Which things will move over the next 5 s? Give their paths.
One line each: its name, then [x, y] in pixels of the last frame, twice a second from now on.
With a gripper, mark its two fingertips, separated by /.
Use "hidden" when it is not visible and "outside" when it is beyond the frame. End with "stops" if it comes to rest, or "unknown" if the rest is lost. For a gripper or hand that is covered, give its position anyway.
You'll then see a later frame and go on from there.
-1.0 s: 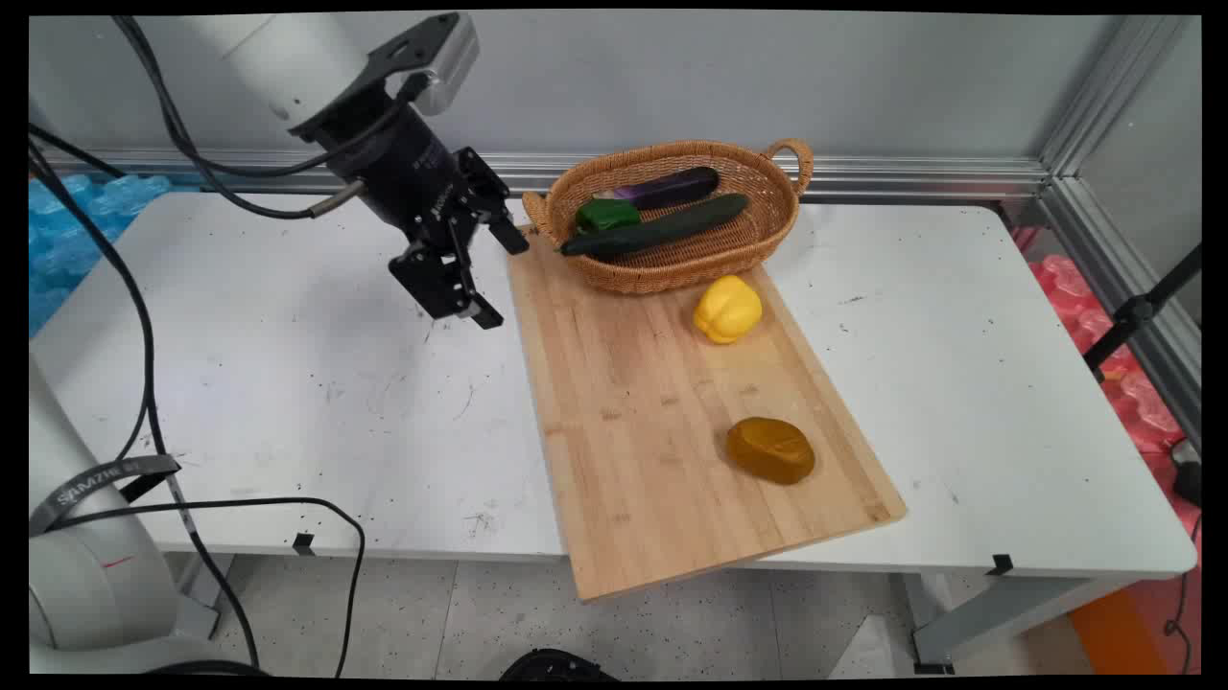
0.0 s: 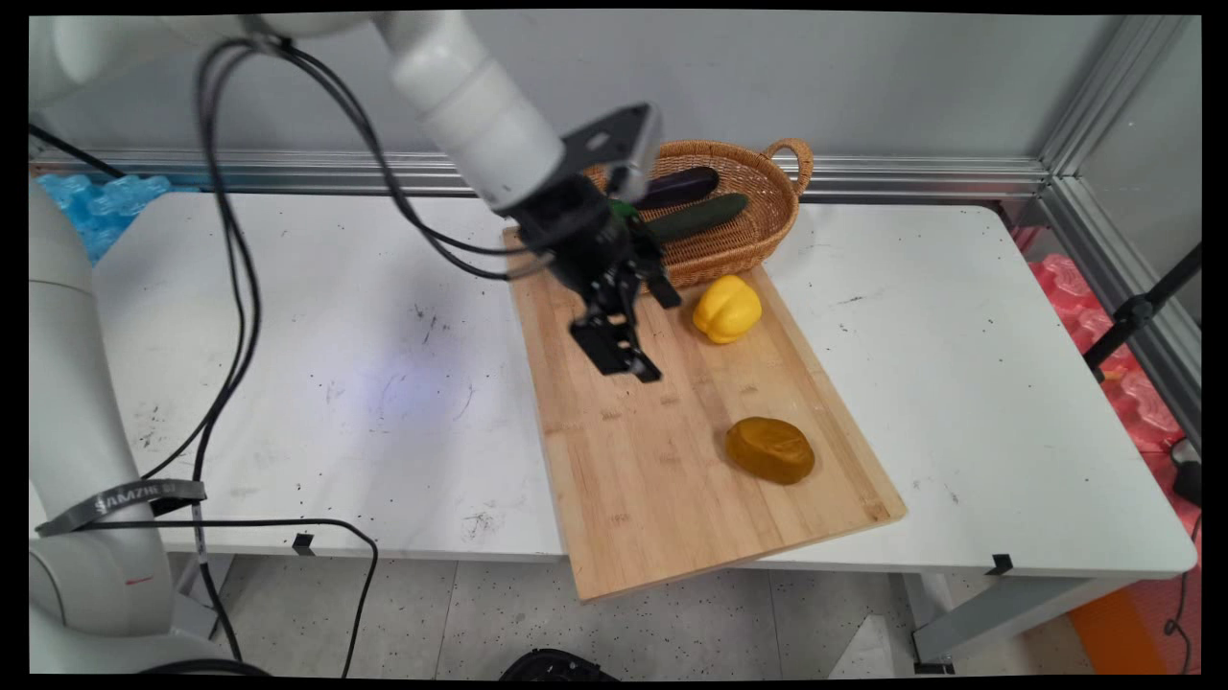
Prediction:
brown potato: [771, 450] [771, 450] [771, 450] [773, 442] [775, 433] [761, 346] [731, 237] [718, 169] [726, 160] [727, 186] [726, 217]
black robot gripper: [652, 376]/[673, 303] [708, 424]/[727, 353] [741, 462]/[760, 393] [750, 455]/[764, 399] [760, 448]/[767, 404] [750, 363]/[755, 323] [728, 252]/[731, 214] [722, 181]/[724, 146] [732, 170]/[733, 138] [742, 193]/[733, 160] [752, 221]/[732, 186]

